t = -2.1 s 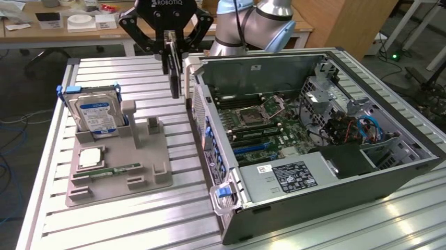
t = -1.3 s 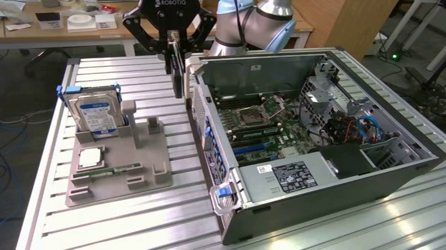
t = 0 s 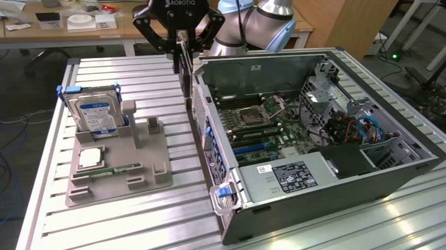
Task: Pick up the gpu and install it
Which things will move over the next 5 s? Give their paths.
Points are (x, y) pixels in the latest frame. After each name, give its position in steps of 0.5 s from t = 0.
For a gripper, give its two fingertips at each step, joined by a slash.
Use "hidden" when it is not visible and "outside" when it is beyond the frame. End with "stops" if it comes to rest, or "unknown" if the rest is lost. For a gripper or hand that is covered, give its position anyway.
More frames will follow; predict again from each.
graphics card: (185, 66) (188, 66) (192, 65) (196, 65) (199, 65) (202, 65) (206, 65) (209, 65) (213, 64) (216, 64) (220, 64)
gripper: (188, 71)/(177, 72) (192, 71)/(181, 72) (195, 71)/(185, 72) (198, 71)/(188, 71) (201, 70)/(191, 71) (204, 70)/(194, 71) (207, 70)/(197, 71) (210, 70)/(200, 70) (213, 70)/(203, 70) (216, 69)/(206, 70) (220, 69)/(210, 70)

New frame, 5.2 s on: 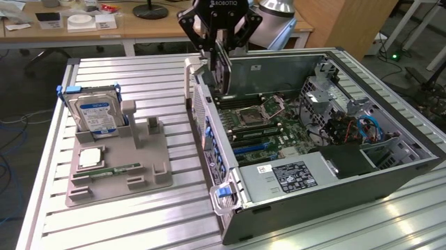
graphics card: (222, 64) (226, 63) (229, 63) (231, 63) (234, 63) (240, 62) (247, 62) (253, 62) (258, 61) (263, 61) (268, 61)
gripper: (222, 69)/(212, 70) (226, 68)/(217, 69) (229, 68)/(219, 69) (230, 68)/(221, 68) (233, 68)/(224, 68) (239, 67)/(229, 68) (245, 67)/(235, 67) (250, 66)/(241, 67) (255, 66)/(246, 67) (259, 66)/(250, 66) (265, 65)/(256, 66)

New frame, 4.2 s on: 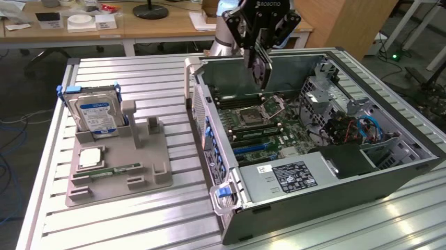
graphics card: (260, 61) (265, 61) (269, 60) (274, 60) (279, 60) (283, 60) (286, 60) (288, 60) stops
gripper: (257, 66)/(248, 67) (261, 66)/(252, 66) (267, 65)/(258, 66) (271, 65)/(263, 66) (275, 65)/(266, 65) (279, 64)/(270, 65) (285, 64)/(276, 65) stops

